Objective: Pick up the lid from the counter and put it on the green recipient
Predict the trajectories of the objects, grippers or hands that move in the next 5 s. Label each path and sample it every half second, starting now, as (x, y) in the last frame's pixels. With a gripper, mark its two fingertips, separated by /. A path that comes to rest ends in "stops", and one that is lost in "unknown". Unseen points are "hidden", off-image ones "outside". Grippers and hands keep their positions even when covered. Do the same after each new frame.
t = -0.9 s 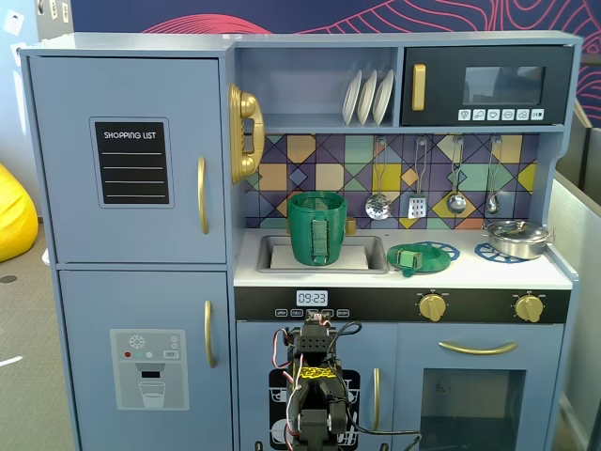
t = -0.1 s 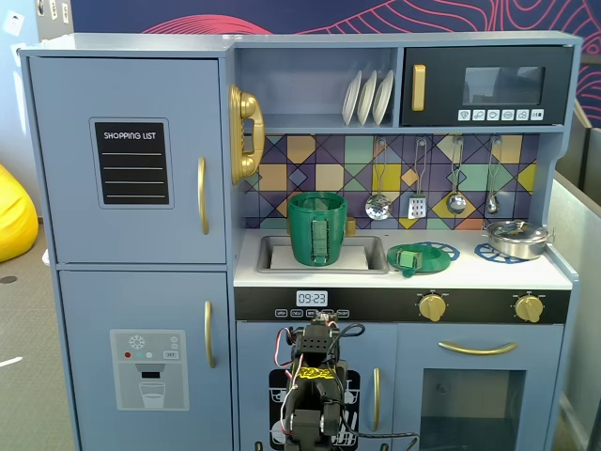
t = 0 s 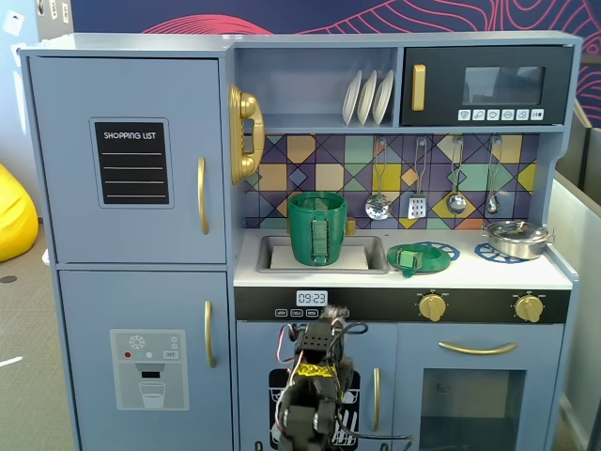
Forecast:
green round lid: (419, 258) (419, 258) (419, 257) (418, 253) (417, 248) (394, 209) (346, 179) (316, 181) (316, 193) (317, 199) (317, 200)
black robot gripper: (332, 329)/(340, 329) (367, 263)/(387, 265) (392, 259)/(416, 261) (396, 254)/(416, 256) (401, 248)/(415, 250) (383, 209)/(396, 211) (338, 180)/(352, 180) (310, 182)/(325, 182) (312, 194)/(328, 194) (312, 205)/(336, 205) (311, 228)/(333, 228)

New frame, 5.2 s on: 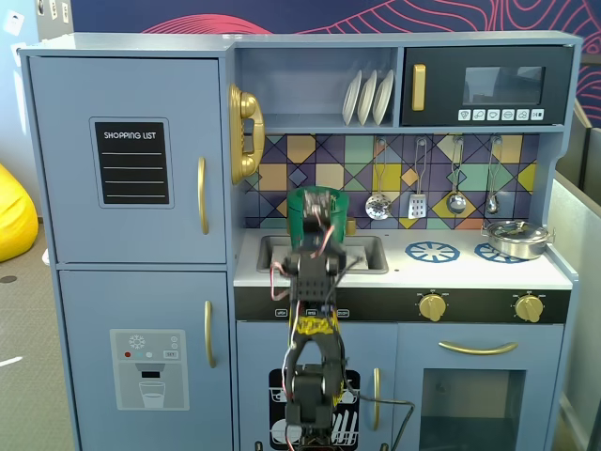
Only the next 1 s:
black robot gripper: (310, 238)/(332, 238) (315, 319)/(325, 319) (316, 331)/(324, 331)

